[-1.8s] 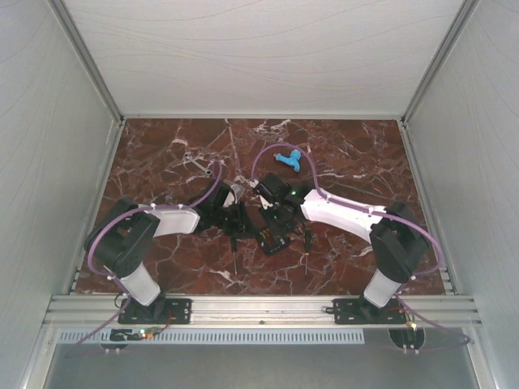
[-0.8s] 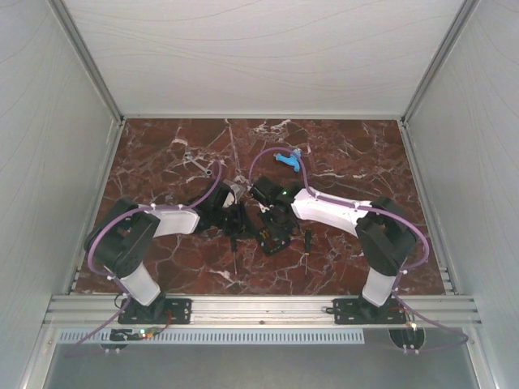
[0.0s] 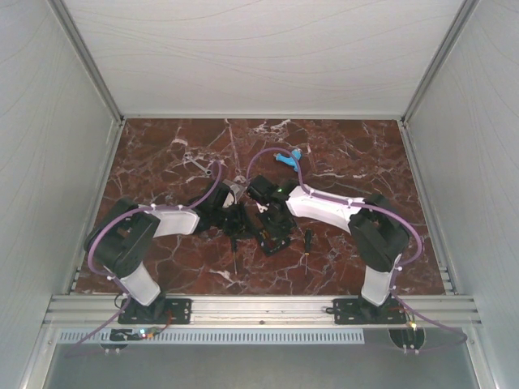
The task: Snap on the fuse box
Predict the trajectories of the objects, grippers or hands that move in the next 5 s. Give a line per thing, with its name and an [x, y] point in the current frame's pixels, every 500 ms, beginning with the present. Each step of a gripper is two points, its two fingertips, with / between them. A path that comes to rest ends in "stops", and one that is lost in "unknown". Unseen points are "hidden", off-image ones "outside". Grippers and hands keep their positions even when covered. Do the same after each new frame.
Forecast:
black fuse box base: [271, 238] [271, 238] [271, 238] [271, 238] [271, 238] [271, 238] [270, 236] [265, 230] stops
clear plastic cover: [230, 193] [230, 193] [230, 193] [230, 193] [230, 193] [230, 193] [230, 193] [230, 193] [230, 193] [233, 191] [237, 184]
robot's left gripper: [254, 236]/[258, 234] [253, 236]/[258, 234] [253, 236]/[258, 234] [253, 236]/[258, 234] [253, 237]/[258, 234] [248, 230]/[257, 227] [230, 222]/[247, 214] [212, 205]/[222, 194] [219, 204]/[224, 196] [224, 199]/[226, 195] [225, 184]/[225, 183]
robot's right gripper: [278, 245]/[279, 245] [276, 241]/[278, 240] [273, 237]/[276, 236] [274, 239]/[276, 238] [275, 241]/[276, 240] [283, 233]/[288, 230] [286, 248]/[291, 247] [274, 233]/[283, 231] [282, 219]/[300, 217] stops

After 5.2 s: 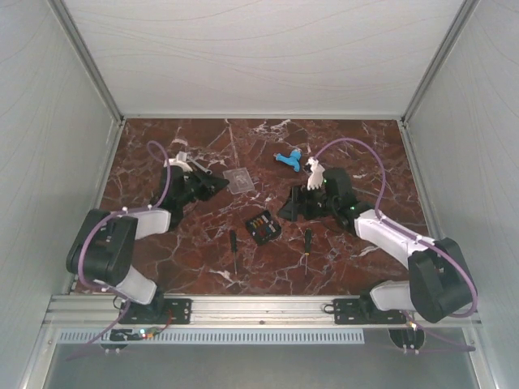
clear plastic cover: [238, 181] [251, 187] [258, 219] [265, 227] [270, 221] [286, 218] [289, 215] [285, 212] [274, 211] [262, 210] [259, 212]
robot's left gripper: [228, 181]/[228, 181] [239, 184]/[240, 184] [248, 216]/[248, 216] [251, 220]/[251, 220] [245, 206]/[251, 211] [246, 207]/[259, 210] [253, 209]/[265, 211] [248, 207]/[255, 206] [235, 208]/[245, 203] [236, 207]/[247, 199] [240, 214]/[251, 206]
robot's right gripper: [278, 213]/[294, 209] [273, 194]/[284, 183] [266, 211]/[269, 197] [265, 220]/[265, 213] [276, 215]/[277, 214] [295, 214]/[296, 214] [296, 211]/[298, 211] [295, 210]/[296, 210] [279, 208]/[280, 209] [266, 208]/[267, 209] [265, 211]/[267, 212]

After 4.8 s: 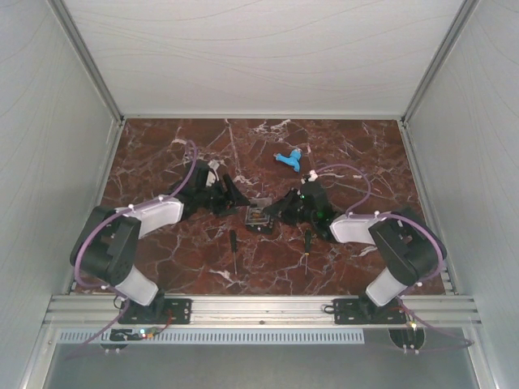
robot's left gripper: [239, 211]/[250, 203] [244, 217]/[254, 211] [245, 217]/[257, 212] [248, 218]/[261, 215] [248, 222]/[260, 222] [246, 222]/[263, 222] [245, 214]/[263, 211] [249, 214]/[265, 215] [250, 216]/[267, 219] [243, 218]/[259, 217] [248, 223]/[261, 220]
robot's right gripper: [265, 210]/[266, 211] [265, 211]/[268, 215] [269, 210]/[280, 216] [267, 215]/[282, 222] [264, 219]/[273, 223] [265, 218]/[275, 225] [266, 211]/[278, 216] [266, 213]/[278, 219] [268, 218]/[281, 223] [269, 219]/[279, 222] [265, 225]/[274, 227]

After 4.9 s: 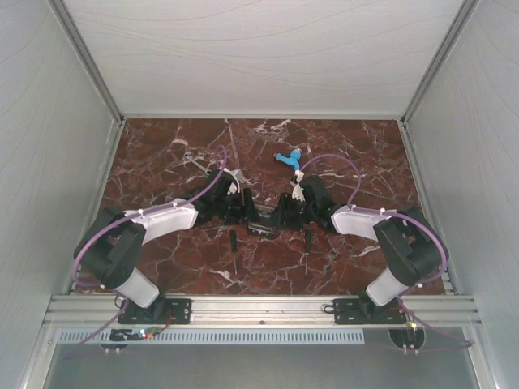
robot's left gripper: [247, 222]/[260, 220] [248, 225]/[260, 222] [247, 226]/[257, 224] [243, 232]/[254, 230] [245, 237]/[250, 235] [248, 239]/[251, 238] [240, 231]/[247, 229] [241, 232]/[251, 227] [248, 240]/[258, 235] [251, 237]/[259, 234] [252, 237]/[258, 234]
robot's right gripper: [266, 225]/[274, 227] [266, 226]/[275, 227] [266, 224]/[274, 225] [272, 219]/[282, 219] [260, 198]/[272, 196] [260, 219]/[270, 219] [271, 224]/[281, 227] [271, 222]/[283, 223] [266, 226]/[279, 226] stops

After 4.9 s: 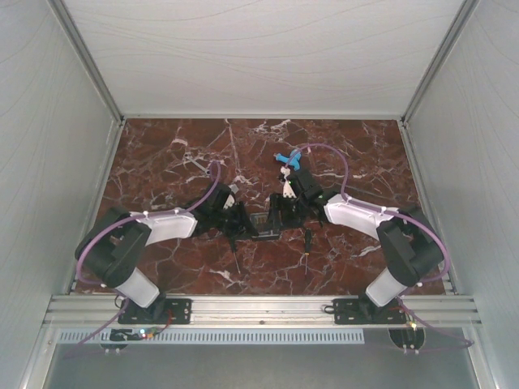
robot's left gripper: [252, 237]/[258, 234] [252, 237]/[257, 234] [253, 237]/[257, 234] [253, 236]/[258, 234] [250, 234]/[259, 230] [246, 210]/[257, 205] [252, 216]/[259, 213] [253, 220]/[258, 218] [243, 230]/[253, 226] [247, 230]/[257, 228] [253, 231]/[258, 230]
robot's right gripper: [266, 228]/[279, 228] [273, 234]/[282, 235] [275, 235]/[279, 236] [274, 233]/[281, 235] [275, 231]/[282, 233] [272, 205]/[280, 208] [272, 212]/[277, 214] [272, 213]/[276, 214] [271, 210]/[279, 211] [277, 237]/[284, 239] [275, 238]/[280, 241]

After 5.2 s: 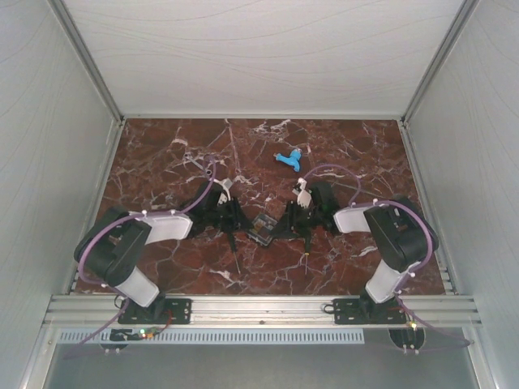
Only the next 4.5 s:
robot's left gripper: [249, 229]/[253, 227] [241, 230]/[247, 227] [234, 223]/[250, 217] [242, 228]/[253, 224] [245, 228]/[254, 224] [246, 231]/[255, 227] [247, 231]/[255, 227] [249, 229]/[257, 226] [243, 217]/[257, 213] [237, 230]/[253, 223]
robot's right gripper: [271, 234]/[276, 236] [263, 225]/[268, 226] [266, 218]/[272, 220] [266, 217]/[269, 218] [265, 212]/[267, 213] [267, 222]/[272, 224] [272, 234]/[275, 236] [271, 234]/[274, 236] [268, 235]/[273, 236] [274, 205]/[282, 207]

